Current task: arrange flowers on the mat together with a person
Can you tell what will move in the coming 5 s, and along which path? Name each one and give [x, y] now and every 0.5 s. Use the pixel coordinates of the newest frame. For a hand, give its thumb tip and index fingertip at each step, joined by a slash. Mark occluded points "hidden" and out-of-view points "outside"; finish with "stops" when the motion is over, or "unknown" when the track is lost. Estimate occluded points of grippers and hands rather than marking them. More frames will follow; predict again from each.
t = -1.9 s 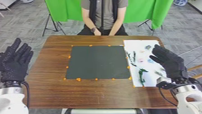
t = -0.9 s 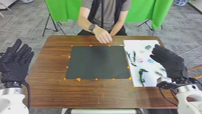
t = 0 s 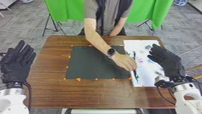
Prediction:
curved green leafy sprig: [136, 74] [105, 72] [80, 70] stops
thin branched olive sprig: [165, 75] [165, 75] [165, 75] [165, 75] [165, 75] [165, 75] [165, 75] [165, 75] [156, 72] [141, 65] [126, 58]
left robot hand: [10, 48]/[22, 41] [11, 49]/[23, 41] [12, 49]/[23, 42] [12, 50]/[23, 42] [12, 51]/[23, 43] [14, 52]/[25, 44] [15, 52]/[27, 45] [16, 52]/[29, 46] [19, 53]/[31, 46] [23, 53]/[35, 47] [27, 53]/[38, 48]
right robot hand: [148, 56]/[153, 45] [148, 57]/[153, 45] [148, 57]/[153, 45] [151, 59]/[157, 48] [160, 68]/[167, 63] [170, 69]/[180, 64] [168, 75]/[178, 68] [166, 78]/[173, 72] [157, 74]/[162, 70] [143, 67]/[147, 63] [129, 60]/[133, 57]
human hand with wristwatch on the left: [134, 67]/[136, 70] [103, 66]/[104, 69] [79, 61]/[79, 64] [80, 37]/[79, 41] outside outside outside outside outside outside outside

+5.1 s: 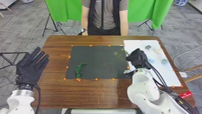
thin branched olive sprig: [123, 56] [103, 63] [96, 66] [94, 76] [94, 76] [94, 76] [93, 75] [93, 73] stops
left robot hand: [27, 53]/[39, 48] [34, 53]/[44, 47] [38, 52]/[48, 48] [37, 53]/[47, 48] [32, 54]/[42, 49] [31, 54]/[42, 49] [31, 54]/[42, 49] [32, 55]/[43, 49] [33, 56]/[43, 50] [34, 56]/[44, 51] [35, 56]/[46, 51]
right robot hand: [126, 59]/[130, 55] [106, 64]/[110, 59] [99, 67]/[103, 62] [95, 67]/[101, 60] [103, 73]/[105, 62] [102, 74]/[103, 63] [100, 74]/[103, 63] [98, 73]/[104, 63] [97, 74]/[103, 64] [99, 75]/[103, 64] [96, 76]/[98, 66]

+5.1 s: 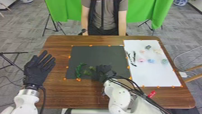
thin branched olive sprig: [92, 72] [94, 70] [95, 69] stops
dark green forked sprig: [132, 59] [132, 59] [132, 59] [132, 59] [132, 59] [132, 59] [132, 59] [130, 59] [118, 63] [112, 69] [112, 69]
left robot hand: [35, 56]/[46, 51] [36, 56]/[47, 51] [37, 57]/[48, 52] [37, 57]/[48, 52] [31, 57]/[42, 51] [22, 55]/[33, 49] [12, 53]/[23, 46] [12, 52]/[24, 46] [15, 51]/[28, 44] [17, 58]/[30, 51] [12, 56]/[26, 49]
right robot hand: [96, 76]/[98, 66] [95, 74]/[100, 64] [94, 74]/[100, 64] [93, 73]/[101, 64] [115, 65]/[119, 55] [139, 58]/[142, 47] [157, 53]/[163, 42] [155, 53]/[160, 41] [153, 54]/[158, 43] [149, 55]/[153, 43] [145, 55]/[145, 45]
human hand with wristwatch on the left: outside outside outside outside outside outside [113, 34]/[115, 37] [127, 57]/[131, 59] [115, 60]/[117, 63] [108, 63]/[108, 66] [91, 26]/[92, 28]

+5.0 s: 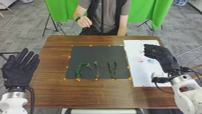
left robot hand: [12, 56]/[26, 49] [13, 55]/[26, 48] [14, 56]/[27, 50] [16, 57]/[29, 50] [16, 57]/[29, 51] [20, 56]/[33, 51] [26, 55]/[38, 50] [28, 54]/[39, 49] [29, 53]/[40, 48] [28, 53]/[39, 49] [26, 55]/[38, 50]
right robot hand: [145, 55]/[145, 45] [140, 57]/[140, 47] [144, 60]/[145, 52] [140, 64]/[139, 58] [139, 64]/[138, 58] [113, 63]/[112, 57] [80, 62]/[78, 56] [63, 62]/[60, 55] [63, 61]/[58, 55] [65, 61]/[61, 55] [68, 61]/[64, 55]
human hand with wristwatch on the left: [90, 23]/[91, 25] [84, 34]/[82, 37] outside outside outside outside outside outside outside outside outside

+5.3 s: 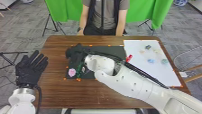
light blue flower: [151, 61] hidden hidden [151, 61] [151, 61] [151, 61] [117, 57] [81, 60] stops
left robot hand: [26, 56]/[37, 51] [22, 57]/[34, 52] [18, 57]/[30, 51] [14, 56]/[27, 50] [12, 56]/[25, 49] [12, 56]/[25, 49] [12, 58]/[26, 50] [12, 59]/[26, 52] [11, 60]/[25, 53] [13, 55]/[26, 48] [20, 51]/[34, 44]
right robot hand: [70, 61]/[66, 55] [89, 46]/[84, 36] [123, 43]/[123, 34] [143, 44]/[148, 34] [149, 47]/[155, 36] [148, 50]/[154, 39] [144, 52]/[150, 40] [141, 53]/[147, 41] [144, 53]/[149, 41] [154, 54]/[160, 43] [160, 59]/[169, 49]
human hand with wristwatch on the left: outside outside outside [86, 33]/[85, 36] [112, 38]/[113, 41] [141, 52]/[144, 55] [116, 53]/[117, 58] [83, 53]/[81, 60] [81, 24]/[79, 29] outside outside

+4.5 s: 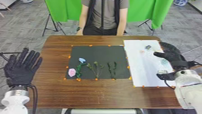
pale mint round flower: [165, 61] [165, 62] [165, 62] [165, 62] hidden [104, 59] [91, 60] [91, 62] [92, 59] stops
left robot hand: [13, 55]/[26, 48] [20, 51]/[34, 44] [23, 51]/[36, 45] [25, 52]/[38, 45] [25, 53]/[38, 47] [28, 54]/[42, 48] [34, 54]/[47, 49] [34, 55]/[47, 50] [34, 55]/[47, 50] [33, 56]/[45, 50] [30, 56]/[43, 50]
right robot hand: [154, 54]/[160, 43] [160, 59]/[169, 49] [161, 64]/[166, 56] [159, 65]/[161, 59] [137, 60]/[138, 55] [102, 59]/[101, 52] [90, 61]/[88, 54] [92, 64]/[88, 56] [92, 60]/[90, 52] [101, 50]/[100, 41] [129, 42]/[128, 32]

